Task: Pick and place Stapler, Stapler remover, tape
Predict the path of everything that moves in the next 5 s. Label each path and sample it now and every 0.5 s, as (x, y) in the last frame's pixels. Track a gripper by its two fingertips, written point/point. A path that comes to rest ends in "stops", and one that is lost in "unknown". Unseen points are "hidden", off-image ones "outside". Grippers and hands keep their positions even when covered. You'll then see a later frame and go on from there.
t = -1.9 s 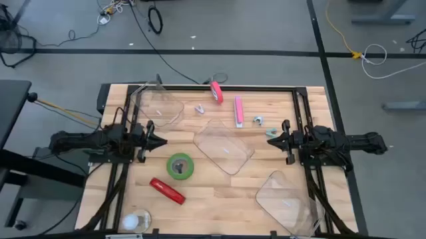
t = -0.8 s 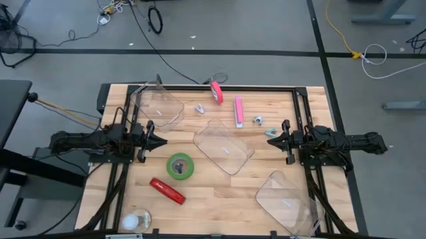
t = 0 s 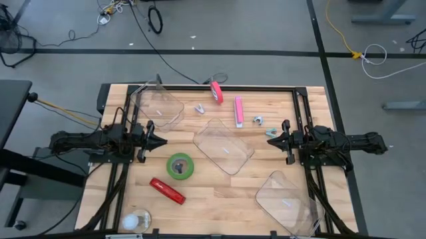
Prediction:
robot's left gripper: (168, 142)/(167, 143) (168, 142)/(167, 143) (168, 142)/(167, 143) (168, 142)/(167, 143) (168, 142)/(167, 143) (168, 141)/(167, 143) (167, 141)/(167, 141) (166, 139)/(166, 139) (156, 133)/(156, 133) (153, 127)/(153, 127) (166, 125)/(166, 125)

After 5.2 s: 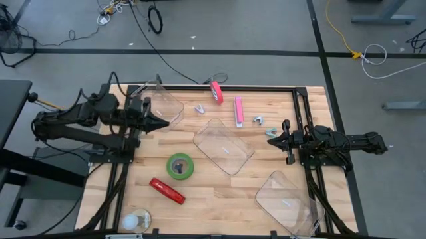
robot's left gripper: (170, 125)/(170, 125) (181, 133)/(181, 133) (182, 139)/(182, 139) (181, 140)/(181, 140) (179, 159)/(179, 159) (164, 191)/(164, 191) (158, 201)/(158, 202) (159, 191)/(156, 199) (163, 187)/(156, 201) (161, 183)/(155, 197) (159, 178)/(153, 191)

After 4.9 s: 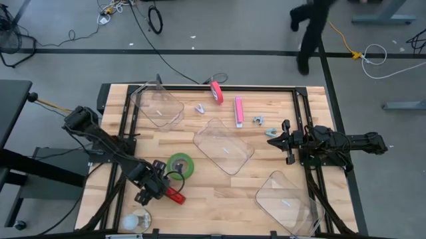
red stapler: (167, 191) (167, 191) (168, 192) (169, 193) (172, 196) (180, 193) (197, 167) (206, 149) (216, 139) (223, 141) (225, 144)
robot's left gripper: (159, 180)/(153, 193) (161, 178)/(156, 189) (159, 183)/(156, 190) (159, 184)/(156, 190) (163, 188)/(160, 194) (170, 182)/(167, 189) (186, 158)/(183, 165) (194, 139)/(192, 145) (207, 129)/(204, 136) (214, 133)/(211, 139) (218, 132)/(214, 137)

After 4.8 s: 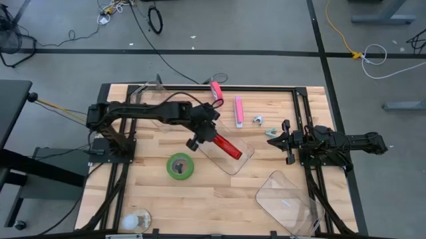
red stapler: (224, 144) (225, 144) (223, 147) (218, 153) (218, 153) (218, 157) stops
robot's left gripper: (216, 134)/(213, 140) (218, 133)/(215, 138) (216, 137)/(212, 142) (212, 143)/(208, 147) (213, 143)/(208, 148) (214, 147)/(209, 152) (214, 146)/(209, 152) (216, 139)/(209, 149) (211, 145)/(204, 156) (198, 158)/(192, 170) (190, 170)/(187, 183)

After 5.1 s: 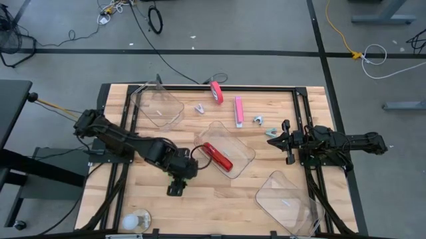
green tape roll: (180, 166) hidden (180, 166) (180, 166) (180, 166) (180, 166) (180, 166) (179, 165) (179, 165) (181, 164) (188, 159)
robot's left gripper: (188, 172)/(186, 185) (186, 176)/(184, 189) (177, 176)/(175, 189) (177, 172)/(174, 184) (176, 171)/(173, 183) (175, 170)/(171, 182) (175, 172)/(172, 179) (175, 172)/(173, 177) (175, 173)/(174, 177) (177, 173)/(175, 177) (184, 171)/(182, 176)

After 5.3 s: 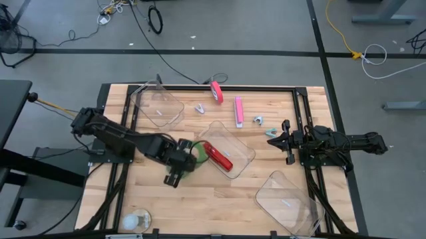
green tape roll: (194, 155) hidden hidden hidden (158, 102) (162, 108) (163, 112) (167, 117) (168, 119) hidden hidden
robot's left gripper: (188, 164)/(187, 168) (193, 144)/(193, 148) (177, 127)/(177, 131) (163, 116)/(165, 120) (163, 108)/(165, 112) (166, 113)/(169, 116) (166, 113)/(171, 118) (166, 114)/(173, 122) (172, 109)/(178, 117) (180, 127)/(184, 137) (181, 137)/(184, 148)

